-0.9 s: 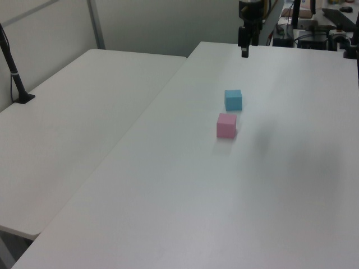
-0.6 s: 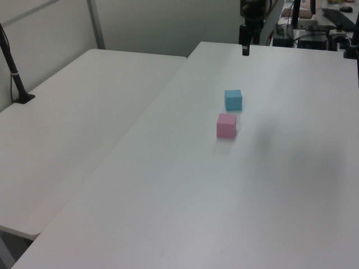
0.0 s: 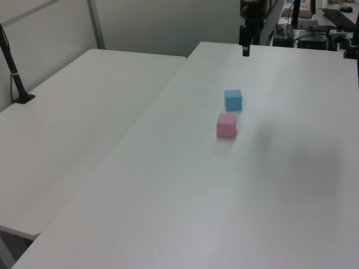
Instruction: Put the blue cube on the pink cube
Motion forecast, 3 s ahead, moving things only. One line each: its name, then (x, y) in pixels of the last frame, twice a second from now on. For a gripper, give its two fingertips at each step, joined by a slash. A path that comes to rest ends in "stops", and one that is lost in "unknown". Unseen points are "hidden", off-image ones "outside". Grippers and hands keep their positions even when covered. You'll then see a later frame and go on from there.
blue cube: (233, 100) (233, 100) (233, 100) (233, 100) (228, 96) (225, 100) (226, 109)
gripper: (256, 45)/(247, 56) (246, 55)/(242, 66) (239, 78)/(236, 90) (236, 92)/(234, 104) (229, 92)/(227, 100) (227, 93)/(223, 101) (228, 107)/(224, 115)

